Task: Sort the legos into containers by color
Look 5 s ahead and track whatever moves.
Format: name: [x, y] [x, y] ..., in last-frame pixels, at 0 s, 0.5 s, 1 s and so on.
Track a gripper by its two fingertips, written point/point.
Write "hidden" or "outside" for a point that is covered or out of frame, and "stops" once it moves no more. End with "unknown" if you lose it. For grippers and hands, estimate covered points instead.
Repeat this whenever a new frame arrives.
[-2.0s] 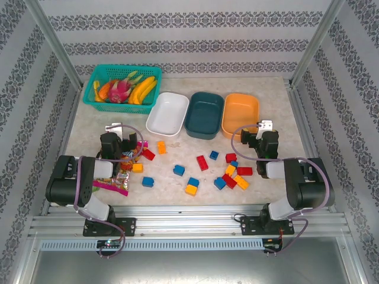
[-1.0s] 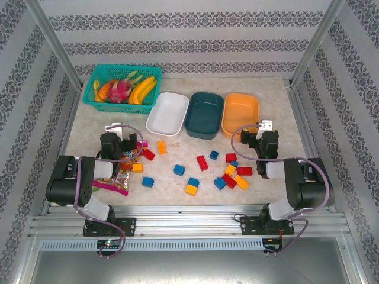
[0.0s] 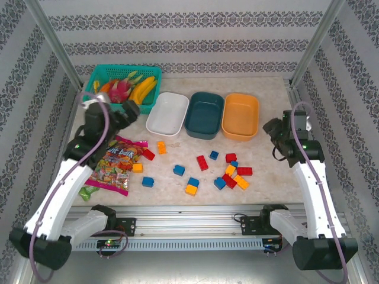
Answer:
long red lego brick: [245, 171] [245, 171] [245, 171] [244, 172] [245, 127] [237, 121] stops
blue lego brick: [148, 182] [148, 182] [148, 182] [148, 182] [148, 182] [148, 182] [148, 182] [148, 182] [148, 182] [151, 170] [155, 158]
robot's left gripper: [114, 117]/[133, 105] [184, 152]/[203, 156] [197, 152]/[215, 159] [197, 152]/[216, 159] [190, 130]/[210, 130] [181, 113]/[199, 107] [179, 116]/[198, 110] [155, 138]/[173, 130] [139, 183]/[152, 169] [143, 190]/[151, 175] [147, 184]/[150, 178]
robot's right gripper: [271, 127]/[280, 140] [250, 164]/[256, 177] [244, 165]/[249, 177] [245, 169]/[247, 175] [250, 116]/[253, 122] [238, 117]/[242, 121] [236, 108]/[245, 117] [221, 99]/[238, 107] [193, 174]/[206, 165] [189, 173]/[202, 164] [189, 173]/[202, 163]

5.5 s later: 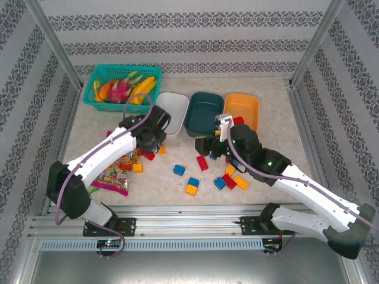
blue lego brick: [158, 146] [171, 117] [171, 121] [171, 121] [171, 121] [171, 121] [171, 121] [171, 121] [171, 121] hidden [171, 121]
long yellow lego brick: [241, 182] [241, 182] [241, 182] [241, 182] [241, 182] [241, 182] [240, 182] [239, 181] [239, 180] [239, 159] [212, 126]
robot's left gripper: [153, 146]/[158, 141] [167, 116]/[172, 113] [165, 120]/[177, 117] [170, 101]/[186, 97] [184, 144]/[201, 146] [181, 160]/[198, 163] [184, 162]/[201, 166] [185, 162]/[202, 166] [185, 161]/[202, 164] [189, 151]/[207, 153] [172, 117]/[190, 112]
robot's right gripper: [197, 139]/[212, 134] [207, 118]/[222, 121] [212, 122]/[227, 126] [236, 149]/[250, 161] [240, 170]/[255, 185] [236, 177]/[252, 189] [234, 177]/[248, 188] [233, 177]/[246, 186] [233, 176]/[244, 184] [237, 161]/[249, 168] [205, 119]/[217, 122]

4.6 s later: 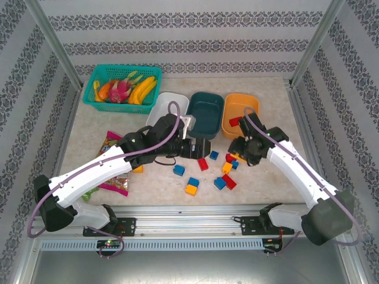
long yellow lego brick: [239, 156] [208, 122] [204, 118] [201, 122] [201, 122] [201, 122] [201, 122] [201, 122] [201, 122] [201, 122] hidden
robot's left gripper: [190, 145]/[208, 147] [169, 115]/[187, 109] [158, 130]/[176, 123] [146, 136]/[165, 128] [134, 159]/[151, 152] [134, 173]/[147, 168] [132, 173]/[146, 168] [137, 170]/[147, 168] [142, 163]/[150, 161] [170, 135]/[178, 133] [195, 121]/[203, 121]
robot's right gripper: [234, 152]/[246, 158] [203, 117]/[214, 120] [200, 116]/[212, 120] [201, 89]/[216, 94] [199, 141]/[214, 141] [188, 161]/[201, 158] [187, 160]/[201, 158] [187, 161]/[200, 158] [189, 159]/[203, 158] [216, 129]/[230, 133] [223, 124]/[237, 130]

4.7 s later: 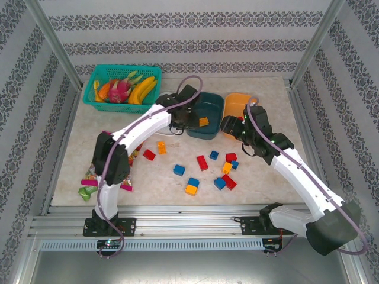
red lego brick: [231, 158] [231, 158] [231, 158] [231, 158] [231, 158] [232, 150] [233, 136] [235, 122] [232, 128] stops
robot's left gripper: [186, 126]/[194, 125] [196, 126]/[204, 126] [195, 129]/[208, 130] [186, 119]/[205, 116] [162, 147]/[181, 142] [158, 149]/[176, 144] [169, 136]/[188, 131] [195, 113]/[214, 110] [192, 118]/[212, 115] [169, 149]/[188, 149] [170, 169]/[186, 174]
robot's right gripper: [225, 123]/[238, 129] [224, 125]/[238, 131] [226, 128]/[240, 134] [230, 145]/[246, 148] [226, 155]/[240, 155] [227, 157]/[237, 157] [231, 139]/[239, 139] [232, 121]/[240, 123] [227, 126]/[239, 129] [224, 114]/[236, 116] [217, 161]/[228, 163]

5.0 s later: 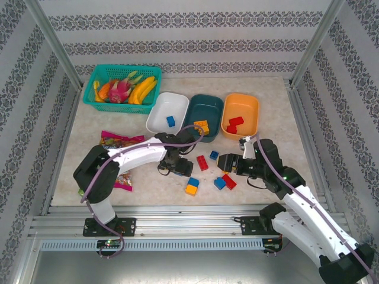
blue lego brick: [179, 170] hidden hidden [162, 124] [160, 128] [160, 128] [160, 128] hidden hidden hidden hidden
robot's left gripper: [170, 169]/[187, 173] [176, 171]/[184, 174] [170, 138]/[179, 139] [158, 126]/[166, 126] [154, 125]/[168, 125] [145, 114]/[162, 112] [156, 150]/[168, 147] [158, 150]/[169, 148] [160, 150]/[168, 149] [163, 147]/[169, 146] [190, 122]/[197, 122]
robot's right gripper: [217, 161]/[228, 163] [217, 163]/[228, 166] [208, 157]/[218, 158] [191, 126]/[202, 129] [193, 127]/[203, 131] [196, 129]/[208, 130] [186, 154]/[199, 151] [186, 155]/[198, 152] [191, 153]/[203, 151] [200, 144]/[213, 144] [219, 125]/[233, 129]

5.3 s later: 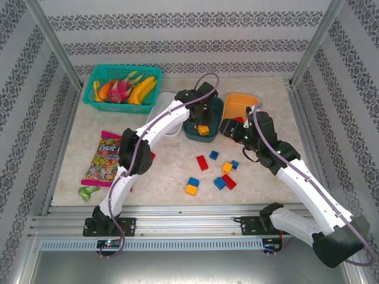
red lego brick: [149, 155] hidden hidden [149, 155] hidden hidden hidden hidden hidden [243, 131] [244, 131]
robot's left gripper: [200, 122]/[207, 122] [209, 122]/[215, 122] [206, 123]/[219, 122] [170, 114]/[188, 109] [114, 169]/[133, 160] [104, 175]/[122, 166] [104, 176]/[122, 167] [147, 146]/[165, 141] [190, 131]/[208, 129] [197, 133]/[215, 131] [188, 142]/[206, 140]
robot's right gripper: [223, 124]/[236, 129] [230, 127]/[242, 133] [230, 130]/[242, 136] [194, 145]/[207, 143] [150, 161]/[161, 151] [147, 162]/[156, 152] [148, 157]/[152, 153] [190, 116]/[197, 114] [238, 122]/[244, 123] [240, 128]/[249, 130] [235, 109]/[248, 112]

